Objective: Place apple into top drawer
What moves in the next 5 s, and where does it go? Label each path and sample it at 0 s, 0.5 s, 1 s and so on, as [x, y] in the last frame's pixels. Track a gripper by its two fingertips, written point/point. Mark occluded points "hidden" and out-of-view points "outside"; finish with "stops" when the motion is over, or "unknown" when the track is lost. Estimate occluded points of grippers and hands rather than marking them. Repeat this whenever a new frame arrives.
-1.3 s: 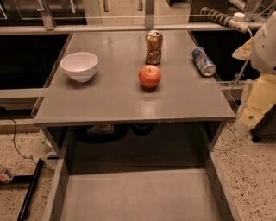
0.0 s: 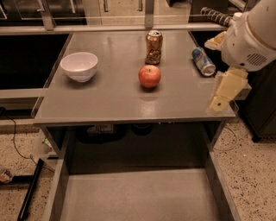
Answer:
robot gripper with yellow fingers: [212, 113]/[205, 45] [195, 103]/[192, 38] [187, 97]/[186, 35] [176, 96]/[179, 42] [166, 95]/[172, 48] [156, 93]/[165, 51] [150, 89]/[157, 49] [148, 84]/[152, 58] [147, 80]/[151, 61] [148, 79]/[151, 61] [150, 78]/[153, 60]

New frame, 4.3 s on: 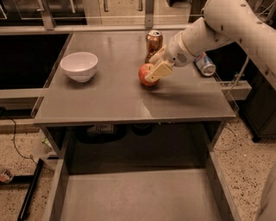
red apple: [149, 75] [151, 74] [153, 74] [168, 84] [184, 95] [189, 114] [193, 132] [197, 174] [202, 196] [204, 209] [202, 219]
robot gripper with yellow fingers: [147, 79]/[151, 61] [149, 78]/[153, 60] [152, 78]/[155, 59] [168, 90]/[171, 68] [183, 103]/[188, 77] [188, 121]/[192, 95] [193, 139]/[197, 113] [186, 168]/[185, 157] [179, 182]/[177, 176] [173, 186]/[172, 181] [173, 185]/[172, 180]

